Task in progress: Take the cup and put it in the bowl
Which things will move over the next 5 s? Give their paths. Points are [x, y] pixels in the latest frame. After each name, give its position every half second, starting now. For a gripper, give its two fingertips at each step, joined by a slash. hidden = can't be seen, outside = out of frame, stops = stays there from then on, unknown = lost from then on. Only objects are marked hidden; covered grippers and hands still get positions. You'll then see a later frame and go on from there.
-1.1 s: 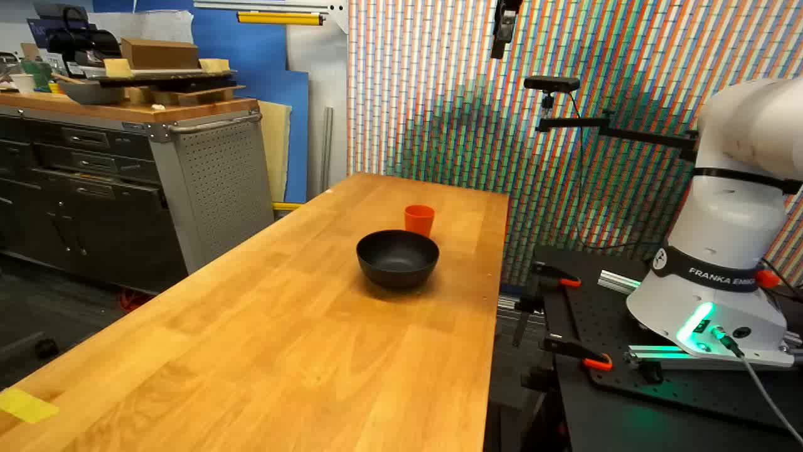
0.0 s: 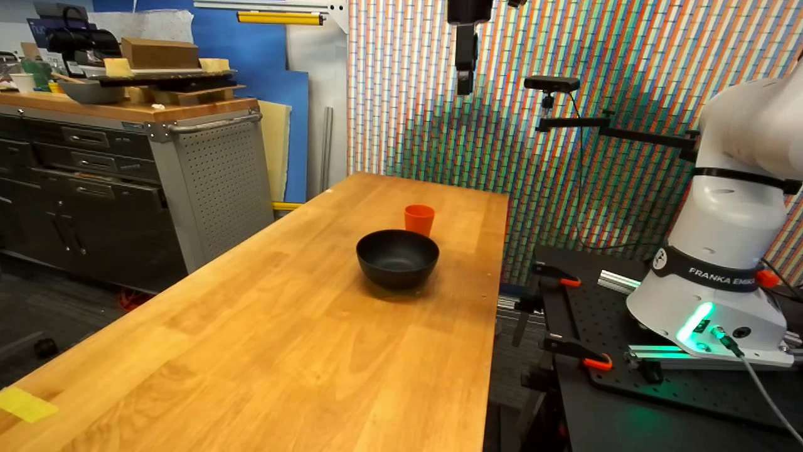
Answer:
gripper: [467, 92]/[464, 95] [443, 147]/[436, 156] [434, 179]/[424, 190] [431, 198]/[421, 210] [428, 204]/[418, 217] stops

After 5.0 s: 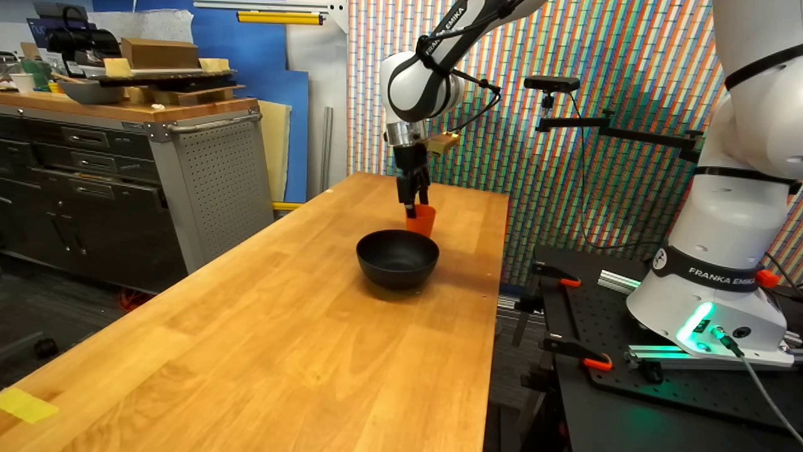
orange plastic cup: [420, 222] [421, 222] [418, 212] [415, 201] [412, 194] [413, 219] [413, 239] [409, 246] [405, 253] stops
gripper: [424, 205]/[413, 217] [428, 212]/[418, 223] [428, 213]/[419, 223] [423, 192]/[413, 201] [419, 181]/[411, 189] [416, 203]/[411, 214] [420, 227]/[415, 238] [412, 236]/[408, 248] [408, 236]/[404, 249] [405, 232]/[401, 245] [395, 185]/[392, 197]

